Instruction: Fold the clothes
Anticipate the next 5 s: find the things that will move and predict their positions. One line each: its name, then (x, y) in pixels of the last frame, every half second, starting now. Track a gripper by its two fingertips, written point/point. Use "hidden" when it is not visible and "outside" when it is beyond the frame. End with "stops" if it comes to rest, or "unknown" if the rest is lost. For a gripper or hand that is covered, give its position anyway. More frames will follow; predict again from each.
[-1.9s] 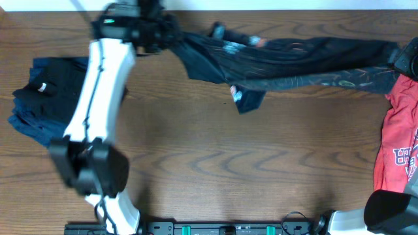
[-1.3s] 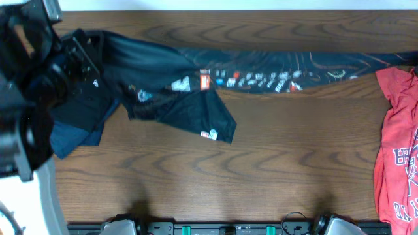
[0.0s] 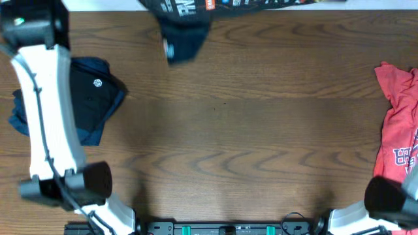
black patterned t-shirt: (212, 8) (238, 58) (247, 86) (244, 99) (242, 109) (242, 104) (242, 98) stops
robot's left gripper: outside (167, 77)/(167, 77) (163, 153)/(163, 153) (156, 172)/(157, 171) (142, 172)/(143, 172) (142, 159)/(143, 159) (145, 135)/(145, 135) (146, 121)/(146, 121) (149, 115)/(150, 114) stops
robot's right gripper: outside (385, 68)/(385, 68) (361, 134)/(361, 134) (377, 153)/(377, 153) (382, 154)/(382, 154) (386, 151)/(386, 151) (381, 127)/(381, 127) (370, 104)/(370, 104) (360, 101)/(360, 101) (356, 96)/(356, 96) (357, 94)/(357, 94)

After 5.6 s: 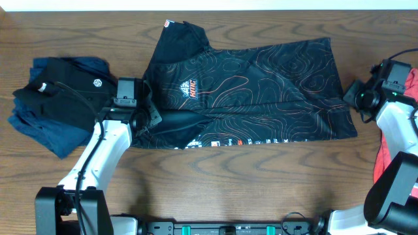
robot's left gripper: (150, 119)/(153, 118) (168, 126)/(178, 123) (178, 125)/(190, 125) (188, 126)/(200, 129) (185, 122)/(197, 126) (184, 125)/(196, 129) (188, 122)/(190, 123) (185, 108)/(190, 109) (168, 122)/(186, 126) (146, 131)/(165, 127) (142, 132)/(161, 128)
robot's right gripper: (349, 97)/(351, 98) (350, 127)/(358, 132) (353, 129)/(362, 134) (353, 128)/(363, 135) (353, 128)/(363, 134) (353, 128)/(362, 134) (353, 128)/(362, 134) (353, 128)/(362, 134) (352, 131)/(363, 137) (347, 135)/(359, 143) (344, 129)/(355, 137)

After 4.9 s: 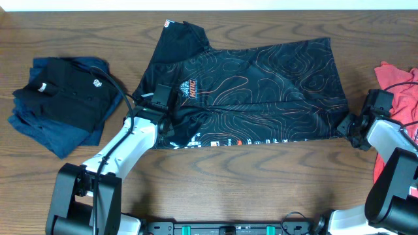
black patterned t-shirt: (242, 95) (242, 95) (243, 98) (245, 101) (247, 103) (243, 119) (246, 125) stops
robot's left gripper: (142, 132)/(161, 127) (141, 135)/(161, 130) (141, 134)/(162, 128) (148, 131)/(152, 130) (139, 141)/(143, 139) (139, 168)/(140, 168) (141, 173)/(143, 172) (140, 164)/(152, 159) (146, 95)/(169, 93) (154, 54)/(176, 50) (159, 55)/(178, 52)
robot's right gripper: (344, 129)/(356, 137) (348, 132)/(348, 132) (350, 141)/(350, 141) (352, 148)/(352, 148) (352, 153)/(352, 153) (354, 166)/(354, 166) (365, 164)/(365, 164) (358, 150)/(369, 162) (340, 131)/(353, 142) stops

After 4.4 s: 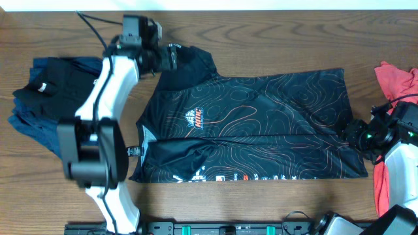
black patterned t-shirt: (246, 126) (246, 126) (246, 126) (246, 126) (246, 126) (246, 126) (246, 126) (246, 126) (246, 126) (247, 133) (248, 145)
robot's left gripper: (155, 59)/(177, 55) (158, 53)/(177, 49) (170, 57)/(183, 55) (179, 62)/(180, 62) (180, 63)/(180, 63) (178, 64)/(178, 63) (178, 64)/(178, 64) (178, 64)/(178, 64) (178, 67)/(178, 67) (169, 74)/(170, 73) (153, 104)/(154, 104)
robot's right gripper: (339, 130)/(352, 141) (339, 129)/(352, 140) (340, 128)/(353, 138) (349, 109)/(364, 118) (344, 89)/(361, 98) (341, 67)/(359, 74) (326, 66)/(342, 71) (329, 66)/(343, 70) (338, 69)/(338, 69) (346, 91)/(346, 91) (361, 112)/(361, 112)

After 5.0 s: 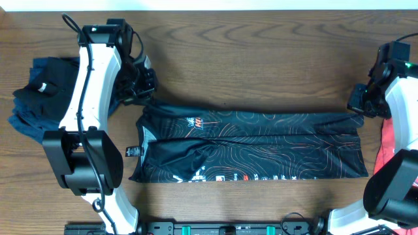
robot's left gripper: (153, 104)/(154, 104) (156, 141)/(157, 141) (157, 153)/(158, 152) (154, 155)/(165, 153) (155, 146)/(167, 143) (163, 139)/(179, 136) (172, 141)/(188, 137) (173, 141)/(189, 136) (164, 141)/(182, 137) (160, 137)/(179, 134) (160, 137)/(179, 134)
robot's right gripper: (361, 112)/(361, 112) (366, 122)/(366, 122) (365, 133)/(365, 133) (363, 143)/(363, 143) (363, 141)/(363, 141) (363, 141)/(363, 141) (363, 140)/(363, 140) (353, 138)/(376, 146) (349, 140)/(375, 150) (342, 150)/(367, 160) (347, 155)/(348, 155)

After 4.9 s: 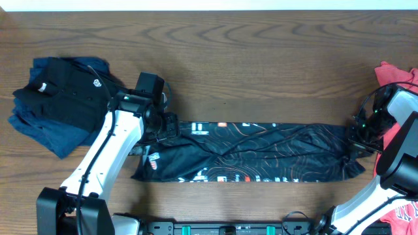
black patterned t-shirt: (250, 152) (245, 152) (241, 151) (236, 151) stops
robot's left gripper: (160, 138)/(179, 134) (153, 135)/(172, 130) (143, 137)/(164, 130) (142, 139)/(164, 132) stops
robot's right gripper: (345, 154)/(352, 157) (356, 147)/(356, 147) (350, 126)/(350, 126) (297, 131)/(297, 131) (270, 139)/(277, 139) (262, 139)/(268, 139) (290, 131)/(297, 131) (287, 147)/(292, 146) (261, 157)/(265, 155) (261, 131)/(265, 130) (257, 146)/(261, 145)

